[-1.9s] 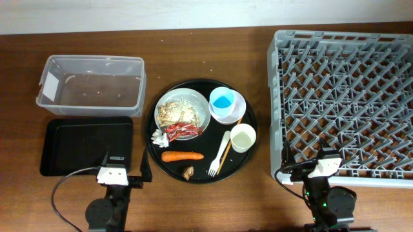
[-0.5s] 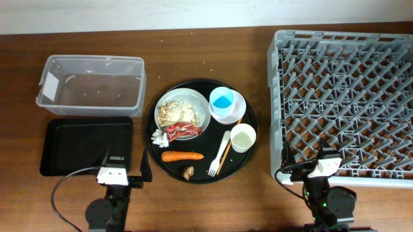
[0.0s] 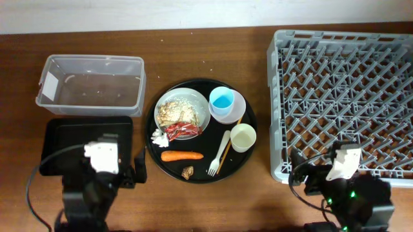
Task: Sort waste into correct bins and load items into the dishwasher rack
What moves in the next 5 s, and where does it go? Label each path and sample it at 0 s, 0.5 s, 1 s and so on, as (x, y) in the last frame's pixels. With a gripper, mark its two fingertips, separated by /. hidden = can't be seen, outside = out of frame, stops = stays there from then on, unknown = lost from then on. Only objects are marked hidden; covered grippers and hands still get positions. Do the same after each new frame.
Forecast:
crumpled white tissue: (159, 138) hidden hidden hidden hidden (135, 95) (135, 95) (135, 95) (135, 95) hidden hidden
red wrapper: (183, 131) (183, 131) (185, 126) (185, 130) (185, 134) (186, 137) (114, 101) stops
blue cup: (222, 101) (222, 101) (222, 101) (222, 101) (222, 101) (222, 101) (222, 101) (222, 101) (219, 100) (230, 107) (241, 113)
robot's left gripper: (107, 147)/(143, 149) (149, 140)/(174, 141) (156, 114)/(156, 114) (113, 90)/(144, 88) (183, 146)/(203, 124) (188, 136)/(188, 136) (105, 93)/(122, 83) (207, 91)/(224, 93) (210, 98)/(210, 98) (235, 117)/(235, 117) (239, 119)/(239, 119)
robot's right gripper: (292, 151)/(327, 148) (287, 152)/(321, 154) (287, 152)/(320, 154) (287, 152)/(320, 154) (287, 152)/(320, 154) (287, 152)/(320, 154) (287, 152)/(320, 154) (287, 153)/(320, 154) (287, 152)/(321, 154) (255, 144)/(260, 125) (249, 138)/(254, 121)

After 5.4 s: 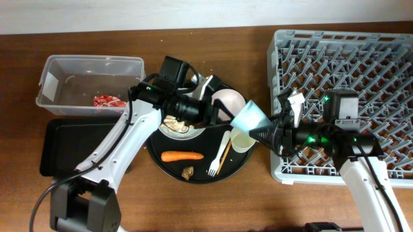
blue cup: (250, 119) (376, 148) (365, 143) (365, 143) hidden hidden hidden (365, 143) stops
cream white cup: (243, 138) (243, 138) (243, 138) (237, 135) (236, 116) (240, 106) (301, 107) (354, 109) stops
pale pink bowl: (228, 107) (228, 107) (228, 107) (228, 107) (228, 107) (228, 107) (228, 107) (228, 107) (228, 108) (247, 90) (318, 60)
robot's left gripper: (226, 122)/(237, 120) (154, 124)/(174, 120) (180, 121)/(206, 121) (228, 133)/(228, 133) (231, 106)/(231, 106) (227, 109)/(233, 105) (154, 119)/(178, 115) (153, 119)/(178, 114) (140, 123)/(166, 120) stops
robot's right gripper: (252, 132)/(259, 123) (372, 141)/(387, 153) (319, 120)/(348, 133) (305, 126)/(336, 133) (240, 128)/(246, 113) (239, 118)/(241, 108) (358, 106)/(377, 113) (335, 103)/(364, 118) (232, 103)/(251, 98) (248, 106)/(248, 106) (377, 57)/(377, 57)

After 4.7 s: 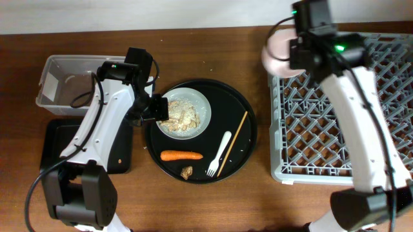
pale pink bowl: (285, 53) (341, 65) (323, 84) stops
light grey plate: (183, 114) (183, 114) (183, 114) (183, 114) (175, 123) (161, 134) (121, 138) (105, 136) (94, 129) (93, 129) (105, 126)
rice and food scraps: (178, 115) (178, 115) (178, 115) (178, 115) (171, 125) (157, 137) (119, 143) (98, 148) (92, 152) stops
wooden chopstick: (232, 144) (232, 144) (232, 144) (232, 144) (232, 140) (228, 136) stops
orange carrot: (181, 155) (181, 155) (181, 155) (181, 155) (188, 166) (190, 172) stops
brown food lump: (187, 173) (187, 173) (187, 173) (187, 173) (197, 177) (201, 180) stops
round black tray: (201, 131) (201, 131) (201, 131) (201, 131) (199, 134) (194, 138) stops
robot's left gripper: (139, 123)/(165, 120) (140, 123)/(166, 119) (139, 123)/(166, 119) (203, 127)/(223, 129) (203, 131)/(203, 131) (191, 137)/(191, 137) (154, 129)/(154, 129) (121, 119)/(121, 119) (97, 115)/(97, 115) (90, 116)/(90, 116) (90, 119)/(90, 119)
robot's right gripper: (314, 52)/(314, 52) (341, 67)/(341, 67) (266, 91)/(300, 92) (292, 116)/(328, 120) stops

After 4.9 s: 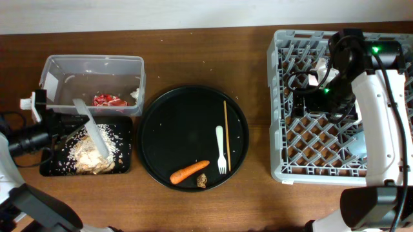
light grey plate: (92, 128) (158, 116) (212, 131) (211, 130) (204, 134) (298, 116) hidden (291, 102) stops
white plastic fork: (221, 150) (221, 150) (222, 146) (222, 146) (222, 146) (222, 146) (222, 146) (222, 146) (222, 146) (222, 146) (228, 140)
orange carrot: (189, 172) (189, 172) (194, 172) (194, 172) (196, 176) stops
robot's left gripper: (90, 117)/(90, 117) (159, 119)/(159, 119) (224, 133)/(239, 139) (105, 129)/(135, 121) (104, 131)/(135, 122) (103, 131)/(134, 123) (103, 131)/(134, 123) (102, 131)/(135, 122) (101, 132)/(136, 123) (103, 138)/(138, 129) (103, 138)/(138, 128)
robot's right gripper: (292, 117)/(327, 120) (292, 117)/(327, 121) (292, 117)/(327, 121) (223, 140)/(246, 138) (230, 139)/(230, 139) (360, 96)/(360, 96) (286, 107)/(317, 108) (304, 107)/(304, 107) (303, 129)/(317, 131) (213, 150)/(226, 147) (218, 149)/(218, 149)

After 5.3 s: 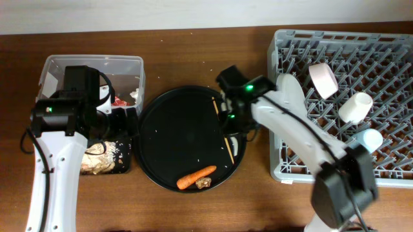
white plastic fork: (232, 135) (335, 133) (321, 146) hidden hidden hidden (319, 150) stops
wooden chopstick: (223, 131) (223, 131) (223, 131) (223, 131) (227, 130) (270, 127) (313, 138) (314, 146) stops
orange carrot: (197, 177) (197, 177) (197, 177) (197, 177) (200, 179) (206, 182) (205, 180) (205, 180) (204, 177) (197, 160) (158, 145)
brown food lump: (203, 183) (203, 183) (203, 183) (203, 183) (208, 185) (215, 189) (215, 189) (215, 189) (215, 189) (219, 187) (225, 184)
round black tray: (191, 139) (191, 139) (191, 139) (191, 139) (194, 142) (199, 148) stops
robot's left gripper: (103, 137)/(138, 128) (103, 137)/(138, 128) (103, 137)/(138, 128) (103, 137)/(138, 128) (103, 137)/(138, 128) (103, 136)/(138, 127) (103, 136)/(138, 126) (105, 135)/(140, 126) (178, 168)/(205, 182) (195, 175)/(203, 180) (117, 128)/(126, 126)
robot's right gripper: (231, 133)/(231, 133) (333, 129)/(334, 129) (305, 130)/(320, 132) (216, 132)/(228, 127) (225, 134)/(226, 133) (275, 111)/(275, 111) (319, 131)/(324, 131) (310, 128)/(339, 129) (303, 128)/(338, 131) stops

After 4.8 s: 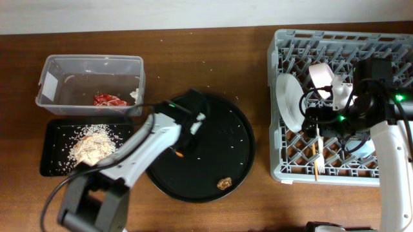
orange carrot: (188, 142) (114, 151) (80, 156) stops
brown food lump: (225, 184) (225, 184) (225, 184) (225, 184) hidden hidden (84, 135) hidden (83, 132) stops
robot's left gripper: (184, 156)/(191, 160) (75, 151)/(82, 145) (82, 160)/(95, 146) (206, 172)/(227, 184) (210, 176)/(228, 189) (212, 176)/(215, 177) (77, 141)/(80, 139) (86, 142)/(101, 133) (95, 173)/(131, 164) (95, 177)/(128, 162) (96, 178)/(129, 164)
robot's right gripper: (303, 129)/(338, 131) (303, 128)/(338, 130) (303, 128)/(338, 130) (303, 128)/(338, 131) (303, 129)/(338, 131) (303, 129)/(338, 131) (303, 129)/(338, 131) (299, 126)/(333, 129) (293, 153)/(328, 150) (295, 158)/(330, 155) (289, 138)/(326, 132)

